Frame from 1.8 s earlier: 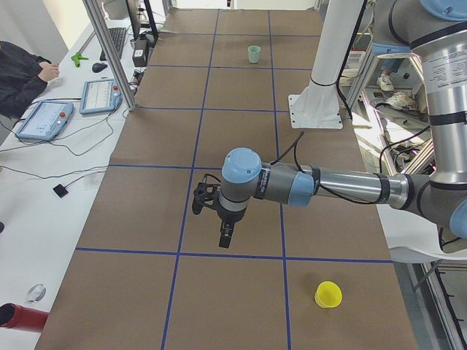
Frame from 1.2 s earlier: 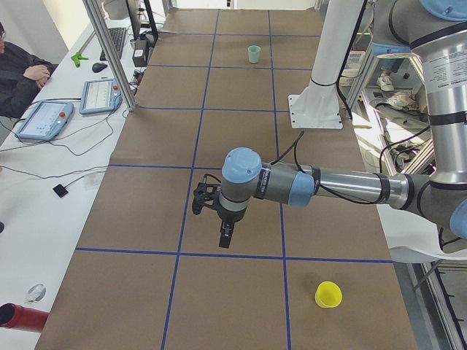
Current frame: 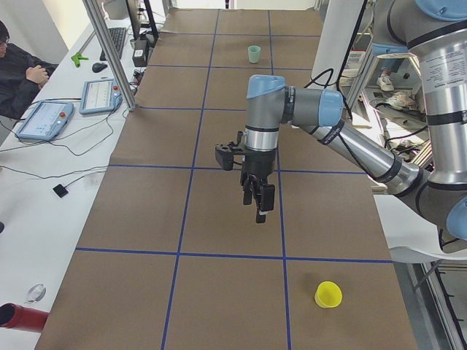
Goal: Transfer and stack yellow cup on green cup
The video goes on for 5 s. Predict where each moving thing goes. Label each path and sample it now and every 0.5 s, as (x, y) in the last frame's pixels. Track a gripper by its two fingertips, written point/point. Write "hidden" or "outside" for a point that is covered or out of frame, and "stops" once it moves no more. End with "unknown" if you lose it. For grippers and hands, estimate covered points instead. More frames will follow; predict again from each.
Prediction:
robot's left gripper: (259, 223)/(247, 206) (270, 221)/(251, 211) (295, 218)/(273, 217) (315, 238)/(290, 243) (327, 256)/(303, 263) (334, 264)/(310, 272) (334, 273)/(310, 281) (335, 279)/(311, 287) (336, 290)/(312, 299) (338, 299)/(314, 308) (340, 306)/(316, 315)

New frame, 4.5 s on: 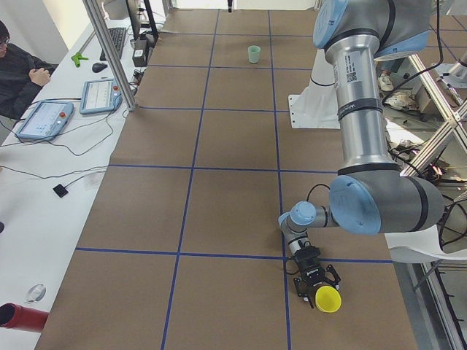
yellow cup: (328, 299) (330, 303) (331, 307) (319, 306) (266, 286) (209, 239) (152, 193) (136, 155) (146, 125) (173, 106) (199, 89)
robot's left gripper: (338, 299)/(314, 308) (340, 306)/(316, 315) (342, 312)/(323, 320) (342, 317)/(321, 323) (279, 298)/(259, 300) (215, 263)/(198, 261) (153, 205)/(141, 200) (130, 163)/(126, 153) (140, 132)/(144, 121) (165, 107)/(173, 96) (198, 97)/(208, 87)
robot's right gripper: (230, 15)/(231, 11) (230, 15)/(230, 11) (230, 15)/(229, 11) (228, 15)/(228, 10) (225, 14)/(225, 9) (223, 13)/(223, 9) (217, 11)/(216, 6) (216, 11)/(216, 7) (216, 14)/(216, 10) (209, 27)/(210, 24) (206, 38)/(206, 36)

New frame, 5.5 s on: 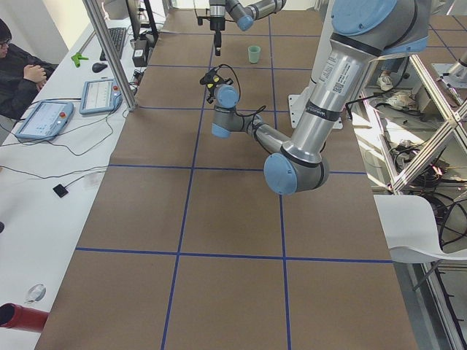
yellow cup: (216, 84) (229, 87) (237, 87) (242, 86) stops
robot's left gripper: (212, 94)/(222, 85) (222, 94)/(233, 86) (230, 93)/(241, 86) (235, 90)/(246, 83) (238, 88)/(248, 80) stops
robot's right gripper: (217, 56)/(217, 56) (228, 67)/(227, 67) (231, 73)/(232, 73) (232, 78)/(234, 77) (235, 79)/(237, 78) (239, 79)/(241, 78) (240, 81)/(243, 79) stops

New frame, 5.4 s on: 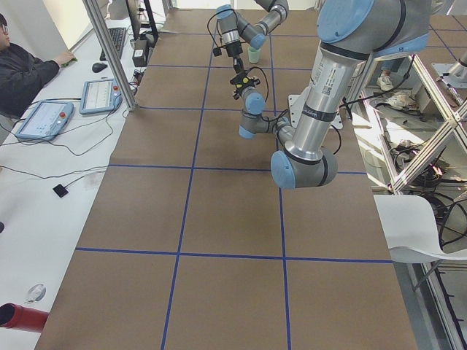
yellow cup: (244, 84) (244, 83) (236, 72) (227, 59) (218, 47) (227, 43) (238, 39) (246, 37) (248, 40) (249, 42) (250, 43)
robot's left gripper: (238, 87)/(249, 80) (237, 88)/(251, 79) (237, 89)/(250, 78) (226, 99)/(239, 87) (213, 107)/(224, 93) (196, 124)/(207, 111) (188, 132)/(200, 120) (186, 134)/(198, 121) stops
robot's right gripper: (242, 82)/(243, 82) (242, 81)/(242, 81) (233, 75)/(233, 75) (217, 64)/(217, 64) (216, 45)/(216, 45) (231, 32)/(230, 31) (241, 30)/(241, 30) (245, 36)/(245, 35) (247, 38)/(247, 37) (248, 39)/(248, 39) (249, 41)/(249, 40)

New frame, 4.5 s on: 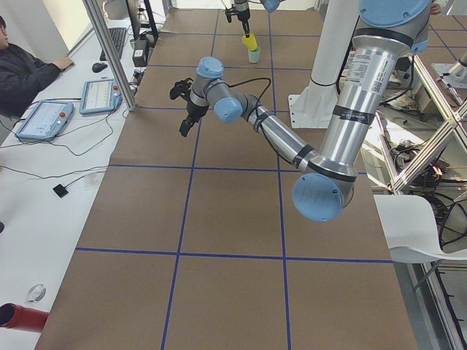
yellow cup: (250, 42) (250, 43) (251, 45) (252, 46) (252, 48) stops
robot's left gripper: (184, 136)/(196, 123) (184, 136)/(196, 123) (184, 135)/(196, 122) (184, 136)/(196, 123) (184, 136)/(196, 123) (181, 138)/(192, 125) (169, 160)/(182, 147) (168, 206)/(179, 186) (166, 231)/(169, 204) (169, 256)/(171, 226) (172, 254)/(178, 227)
robot's right gripper: (248, 40)/(248, 39) (249, 41)/(249, 40) (249, 41)/(249, 41) (250, 43)/(250, 42) (250, 45)/(249, 41) (249, 43)/(246, 34) (236, 25)/(236, 17) (231, 11)/(230, 4) (227, 6)/outside (229, 7)/(229, 0) (232, 8)/(232, 2)

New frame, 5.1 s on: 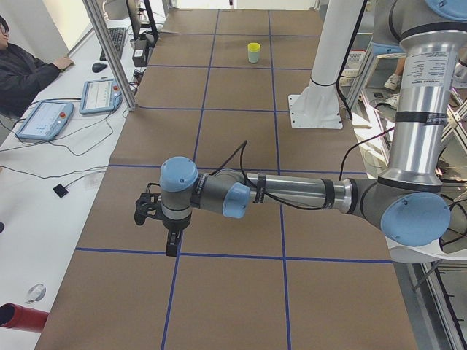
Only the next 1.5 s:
robot's left gripper: (175, 251)/(180, 226) (196, 256)/(203, 231) (202, 260)/(208, 235) (202, 261)/(208, 235)

